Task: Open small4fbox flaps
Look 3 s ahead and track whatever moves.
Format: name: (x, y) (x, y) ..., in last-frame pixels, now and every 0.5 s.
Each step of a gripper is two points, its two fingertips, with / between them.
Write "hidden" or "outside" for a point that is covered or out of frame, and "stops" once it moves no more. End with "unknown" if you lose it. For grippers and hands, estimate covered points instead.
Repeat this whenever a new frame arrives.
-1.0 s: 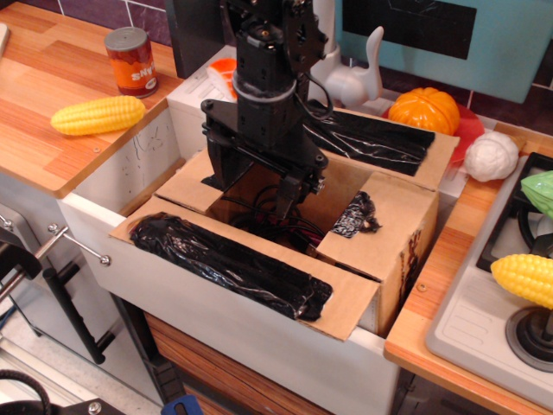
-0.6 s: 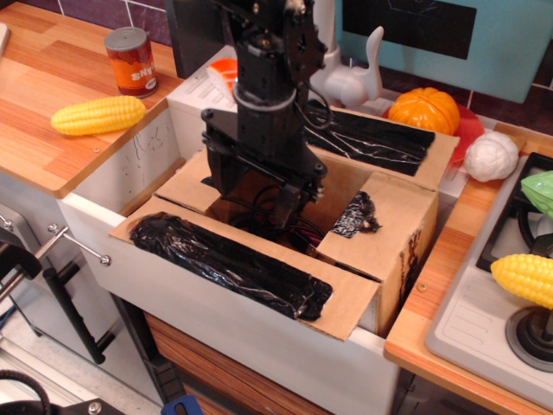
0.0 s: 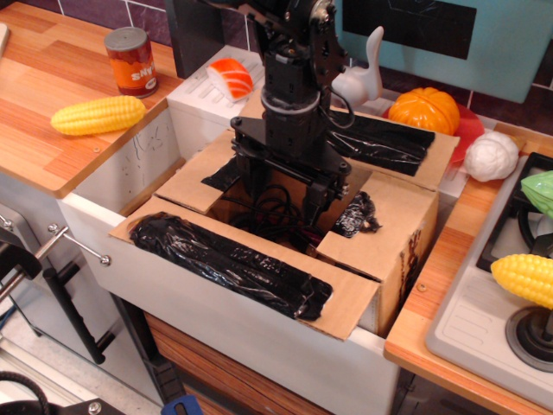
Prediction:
black robot gripper: (254, 197)/(309, 225) (274, 198)/(330, 224) (291, 181)/(346, 209) (312, 171)/(372, 202) (359, 185)/(427, 218) (423, 227)/(496, 258) (418, 253)/(486, 274)

